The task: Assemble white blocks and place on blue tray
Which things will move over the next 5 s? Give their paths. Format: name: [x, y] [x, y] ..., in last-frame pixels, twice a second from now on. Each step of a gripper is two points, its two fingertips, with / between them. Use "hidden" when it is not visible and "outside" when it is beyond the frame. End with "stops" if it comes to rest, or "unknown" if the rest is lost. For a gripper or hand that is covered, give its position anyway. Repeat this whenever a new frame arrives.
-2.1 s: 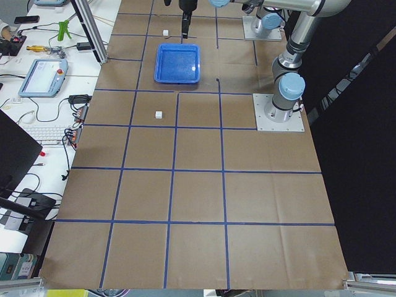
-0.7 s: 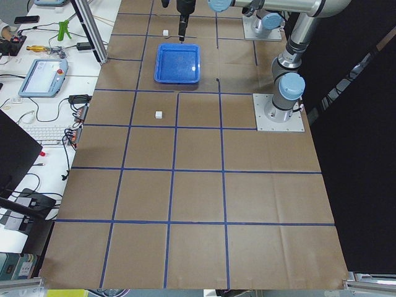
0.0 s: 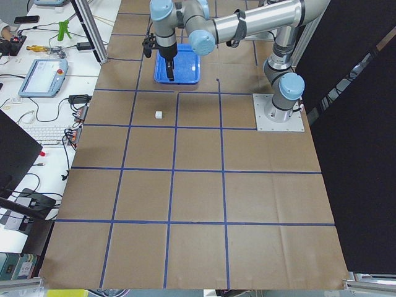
white block: [158, 114] [158, 114] [158, 114] [158, 113] [158, 109] [158, 104] [169, 77] [176, 67] [180, 64] stops
robot's left gripper: [172, 81]/[172, 67] [162, 102]/[162, 88] [161, 116]/[161, 103] [161, 121]/[162, 109] [161, 118]/[161, 112] [160, 107]/[161, 102] [168, 79]/[172, 76] [176, 67]/[181, 66] [179, 66]/[184, 66] [178, 68]/[184, 68] [174, 64]/[186, 64]
robot's right gripper: outside outside outside outside outside [177, 10]/[164, 10] [173, 24]/[160, 23] [172, 31]/[159, 30] [172, 34]/[160, 33] [172, 35]/[161, 34] [168, 35]/[163, 35]

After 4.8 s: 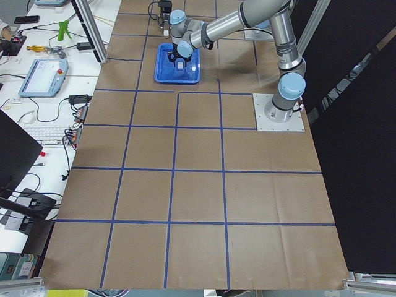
white block: [165, 33] [166, 30] [166, 27] [167, 28] [171, 39] [175, 49] [178, 57] [179, 60] stops
robot's left gripper: [176, 67]/[185, 67] [174, 57]/[189, 57] [178, 46]/[191, 41] [186, 46]/[192, 36] [193, 45]/[195, 33] stops
robot's right gripper: [169, 35]/[163, 35] [167, 34]/[163, 34] [165, 29]/[160, 28] [169, 30]/[164, 30] [172, 41]/[167, 40] [177, 52]/[172, 51] [180, 60]/[175, 60] [182, 63]/[176, 62] stops

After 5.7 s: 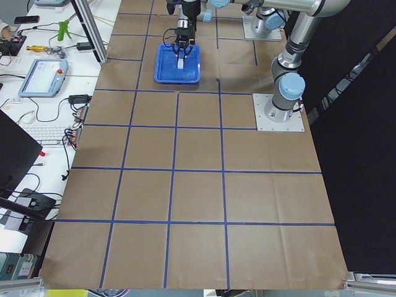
robot's right gripper: [183, 64]/[177, 63] [183, 64]/[177, 63] [183, 64]/[177, 63] [184, 64]/[177, 63] [184, 62]/[174, 61] [182, 53]/[169, 51] [182, 37]/[170, 36] [181, 18]/[172, 14] outside outside outside

